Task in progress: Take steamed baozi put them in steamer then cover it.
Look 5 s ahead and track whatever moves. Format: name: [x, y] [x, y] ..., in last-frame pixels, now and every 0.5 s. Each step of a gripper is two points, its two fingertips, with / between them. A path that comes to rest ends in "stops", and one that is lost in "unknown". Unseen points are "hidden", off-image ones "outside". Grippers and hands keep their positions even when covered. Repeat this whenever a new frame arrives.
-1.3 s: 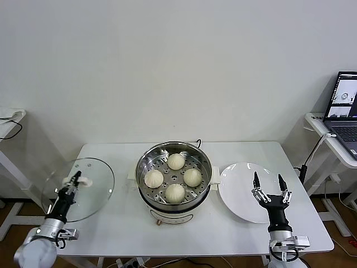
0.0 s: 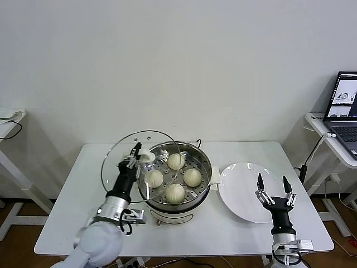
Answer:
glass lid with white handle: [141, 166] [153, 170] [165, 172] [172, 170] [174, 170] [175, 169] [174, 170] stops
robot's left gripper: [140, 140]/[141, 142] [159, 146]/[159, 148] [169, 146]/[169, 149] [178, 144]/[178, 147] [180, 143]/[180, 146] [180, 143]/[180, 145] [180, 144]/[180, 146] [179, 148]/[179, 150] [179, 149]/[179, 151] [178, 149]/[178, 152] [175, 149]/[177, 162]
robot's right gripper: [296, 175]/[272, 171] [295, 177]/[271, 173] [293, 176]/[269, 172] [292, 176]/[268, 173] [291, 176]/[267, 173] [290, 176]/[267, 173] [290, 176]/[266, 173] [288, 176]/[265, 173] [287, 176]/[264, 173] stops

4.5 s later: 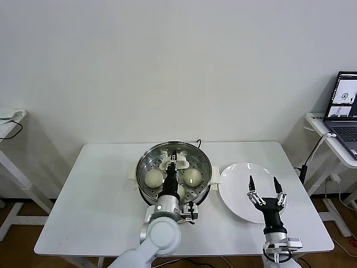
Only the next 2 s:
robot's left gripper: [178, 149]/[178, 152] [175, 149]/[177, 162] [137, 147]/[149, 163] [91, 160]/[117, 170] [75, 169]/[106, 174]
robot's right gripper: [287, 176]/[263, 173] [285, 177]/[262, 174] [285, 174]/[262, 172] [289, 170]/[264, 168] [288, 168]/[263, 166]

